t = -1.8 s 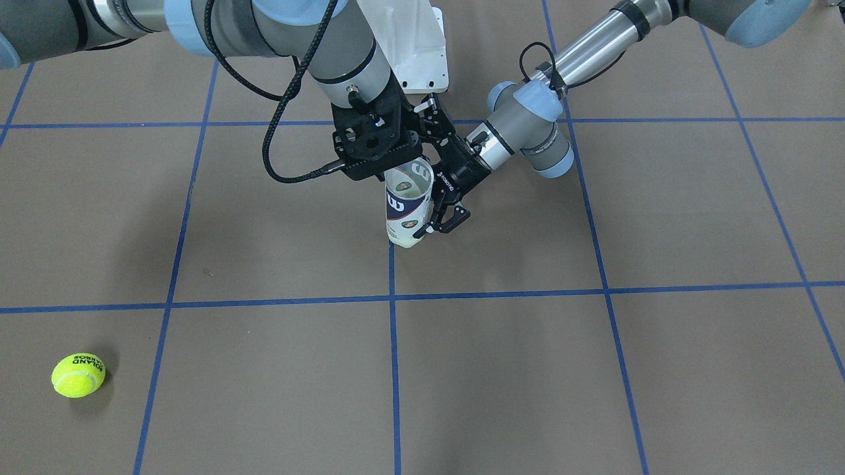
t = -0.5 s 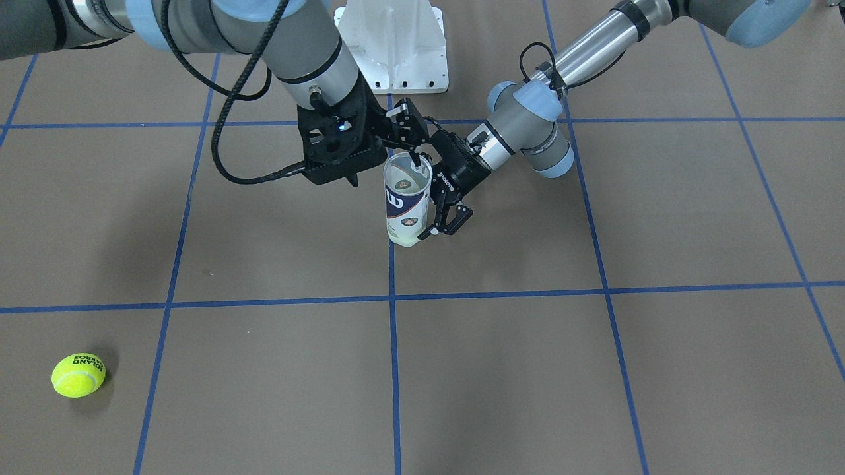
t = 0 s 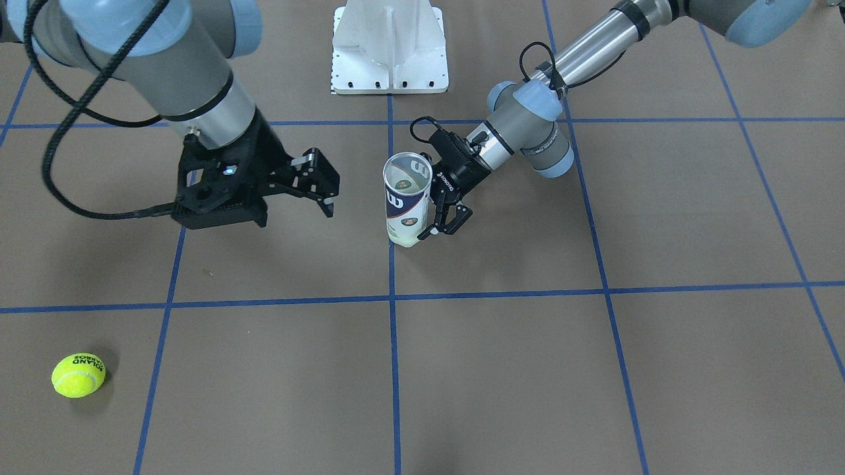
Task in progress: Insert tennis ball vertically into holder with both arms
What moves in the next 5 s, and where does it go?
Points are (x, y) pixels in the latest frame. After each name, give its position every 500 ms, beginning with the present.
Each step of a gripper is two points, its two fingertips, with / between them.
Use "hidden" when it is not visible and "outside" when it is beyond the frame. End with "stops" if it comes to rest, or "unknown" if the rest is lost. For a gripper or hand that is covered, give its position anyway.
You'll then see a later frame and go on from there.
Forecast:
yellow tennis ball: (78, 375) (78, 375) (78, 375) (78, 375) (78, 375) (78, 375) (78, 375) (78, 376) (81, 381) (86, 389) (177, 328)
robot's right gripper: (332, 213)/(272, 223) (183, 287)/(116, 297) (130, 333)/(66, 346) (101, 349)/(38, 365) (89, 359)/(25, 373) (93, 369)/(30, 383) (105, 369)/(44, 383) (112, 369)/(51, 384) (106, 376)/(63, 387) (112, 385)/(66, 399) (197, 347)/(152, 358)

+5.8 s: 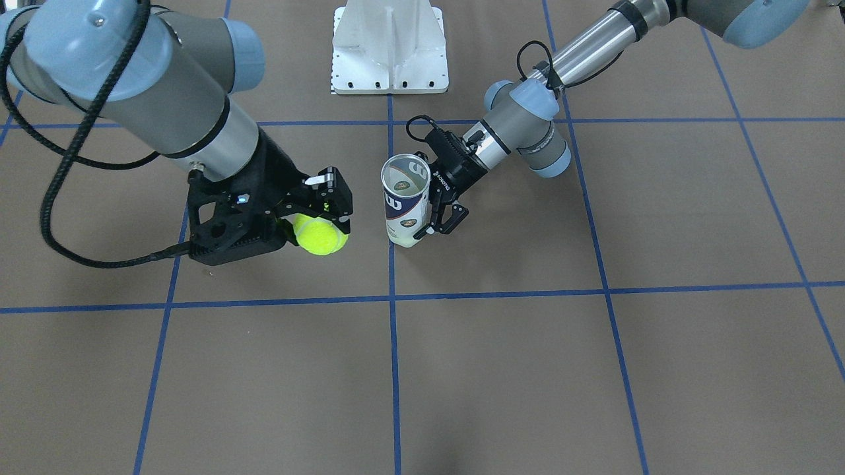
yellow tennis ball: (321, 231) (358, 207) (394, 184) (405, 177) (408, 175) (410, 180) (411, 192) (412, 203) stops
robot's left gripper: (413, 237)/(388, 201) (414, 237)/(388, 202) (413, 237)/(388, 201) (415, 238)/(389, 202) (415, 238)/(390, 202) (415, 238)/(390, 202) (418, 240)/(392, 205) (431, 240)/(405, 205) (474, 240)/(446, 203) (494, 237)/(465, 199) (577, 262)/(537, 220)
robot's right gripper: (345, 231)/(301, 242) (401, 199)/(358, 211) (419, 181)/(377, 193) (427, 175)/(387, 186) (428, 168)/(388, 179) (438, 162)/(384, 175) (443, 148)/(386, 163) (440, 141)/(381, 155) (424, 143)/(366, 155) (399, 154)/(341, 164) (291, 195)/(231, 202)

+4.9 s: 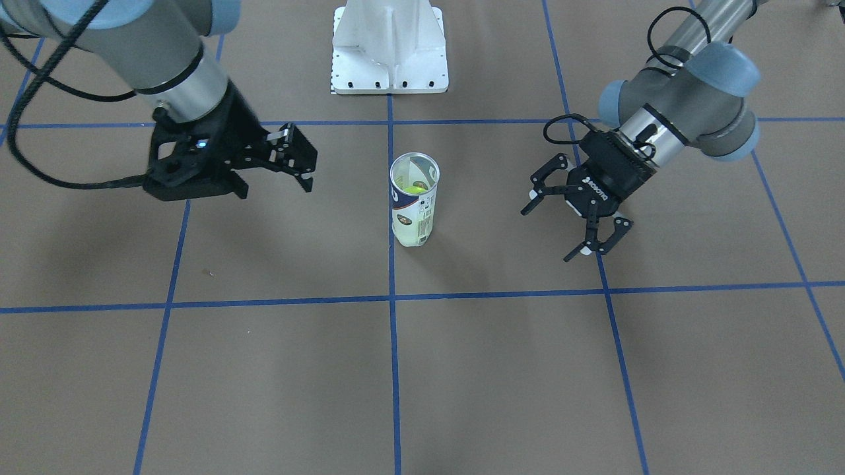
robot's left gripper: (559, 257)/(522, 215) (684, 290)/(628, 255) (717, 291)/(662, 266) (818, 288)/(757, 273) outside/(824, 252) outside outside outside outside stops
robot's right gripper: (311, 188)/(252, 195) (135, 233)/(72, 242) outside outside outside outside outside outside outside outside outside

